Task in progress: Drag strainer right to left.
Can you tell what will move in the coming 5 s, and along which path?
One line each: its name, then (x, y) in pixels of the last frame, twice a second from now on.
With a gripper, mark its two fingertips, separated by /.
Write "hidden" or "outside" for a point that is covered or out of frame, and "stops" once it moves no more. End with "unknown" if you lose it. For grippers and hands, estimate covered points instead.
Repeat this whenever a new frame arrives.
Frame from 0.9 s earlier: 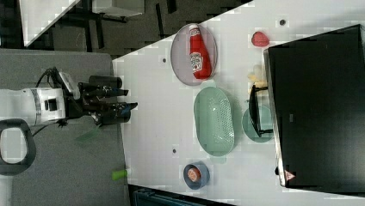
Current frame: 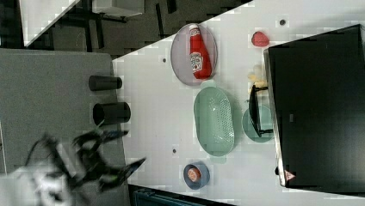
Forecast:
green oval strainer: (214, 121) (214, 121) (214, 121) (211, 121) (209, 120) (206, 120) (194, 122) (183, 125) (173, 124) (164, 121) (159, 123)
black robot gripper: (129, 133)/(145, 159) (173, 121)/(183, 145) (212, 110)/(218, 133) (209, 110)/(214, 133) (206, 111)/(211, 133) (203, 112)/(207, 133) (191, 114)/(194, 135) (180, 117)/(182, 136) (172, 116)/(173, 134) (166, 112)/(167, 130) (160, 114)/(161, 132)

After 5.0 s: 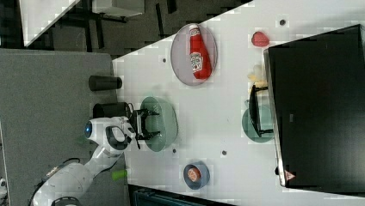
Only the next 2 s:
black robot gripper: (160, 114)/(161, 132) (156, 119)/(157, 137) (145, 117)/(150, 137) (132, 111)/(141, 134) (121, 106)/(134, 132)

